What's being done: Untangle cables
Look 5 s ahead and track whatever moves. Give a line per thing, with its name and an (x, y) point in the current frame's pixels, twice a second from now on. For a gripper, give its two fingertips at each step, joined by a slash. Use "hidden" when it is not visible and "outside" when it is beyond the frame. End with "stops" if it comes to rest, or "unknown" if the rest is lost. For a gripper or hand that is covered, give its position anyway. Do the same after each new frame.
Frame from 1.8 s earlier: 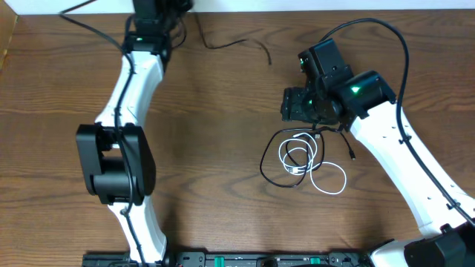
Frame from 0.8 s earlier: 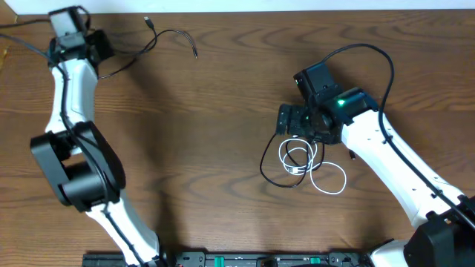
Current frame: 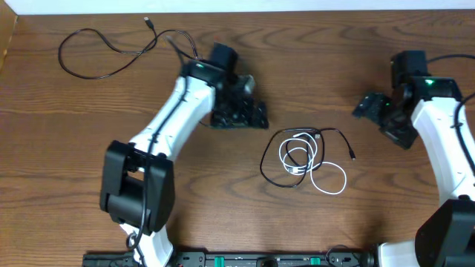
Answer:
robot's left gripper: (236, 125)/(267, 126) (235, 142)/(267, 146) (235, 145)/(268, 151) (243, 161)/(268, 166) (259, 167)/(263, 168) (251, 151)/(252, 151) (236, 110)/(268, 114) (269, 127)/(299, 134) (277, 131)/(300, 141) (283, 137)/(304, 148) (292, 144)/(293, 145)

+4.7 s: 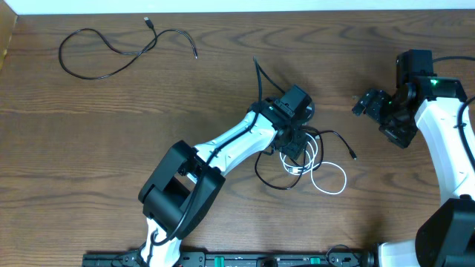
short black cable: (301, 154) (302, 153) (295, 146) (288, 146) (286, 146) (286, 148) stops
white cable: (308, 162) (312, 145) (307, 120) (294, 102) (239, 83) (176, 59) hidden hidden (160, 97) (78, 98) (73, 110)
robot's left gripper: (284, 140)/(301, 150) (294, 138)/(295, 138) (304, 86)/(306, 87) (273, 55)/(275, 57) (191, 22)/(193, 22) (102, 24)/(104, 22) (84, 58)/(87, 56) (150, 58)/(153, 58) (103, 33)/(105, 32) (24, 46)/(25, 45) (27, 92)/(33, 90)

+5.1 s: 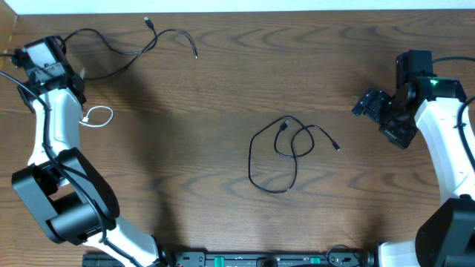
white cable: (74, 113) (77, 125) (77, 125) (71, 125) (64, 126) (58, 127) (56, 128) (56, 128) (55, 131) (53, 129) (42, 124)
robot's left gripper: (27, 98)/(39, 93) (49, 100)/(74, 90) (93, 111)/(110, 99) (106, 125)/(123, 116) (93, 122)/(94, 121) (55, 105)/(59, 103) (56, 122)/(76, 106) (69, 130)/(86, 116) (77, 134)/(91, 122) (78, 124)/(79, 124) (44, 103)/(46, 102)

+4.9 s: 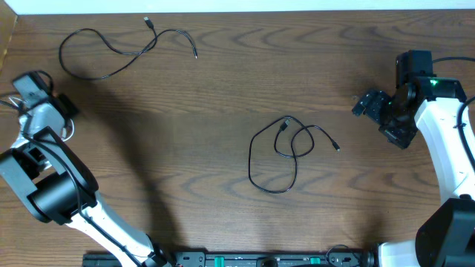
white cable: (43, 125) (39, 122) (35, 119) (34, 119) (34, 119) (32, 118) (28, 118) stops
robot's left gripper: (57, 113)/(58, 113) (10, 93)/(19, 87) (23, 118)/(40, 106) (52, 124)/(65, 115) (65, 126)/(67, 124) (50, 134)/(53, 132) (37, 132)/(53, 121) (108, 79)/(118, 64) (226, 113)/(244, 108) (277, 153)/(296, 157) (286, 151)/(301, 154)

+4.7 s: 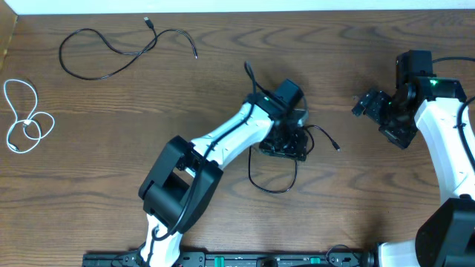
short black cable: (288, 151) (285, 150) (241, 132) (187, 110) (129, 90) (99, 101) (98, 123) (96, 136) stops
robot's left gripper: (287, 154)/(305, 158) (287, 152)/(294, 154) (282, 142)/(283, 142) (186, 92)/(188, 92) (86, 55)/(88, 54) (63, 84)/(65, 83) (66, 100)/(67, 99) (63, 113)/(63, 112) (70, 116)/(73, 110) (69, 125)/(75, 114) (88, 140)/(93, 134)

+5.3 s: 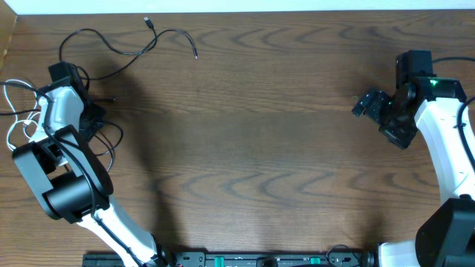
robot's left gripper: (89, 133)/(90, 132) (77, 116)/(78, 115) (74, 132)/(81, 122) (34, 114)/(43, 94) (99, 103)/(112, 82) (179, 113)/(207, 102) (189, 133)/(221, 125) (189, 124)/(228, 124) (149, 149)/(195, 145) (105, 172)/(150, 155) (103, 173)/(149, 155)
robot's right gripper: (357, 113)/(388, 137) (357, 113)/(388, 137) (357, 113)/(388, 137) (357, 113)/(388, 137) (357, 113)/(388, 137) (357, 110)/(387, 135) (342, 121)/(373, 143) (363, 138)/(401, 159) (379, 164)/(418, 178) (384, 161)/(424, 176) (385, 165)/(425, 182)

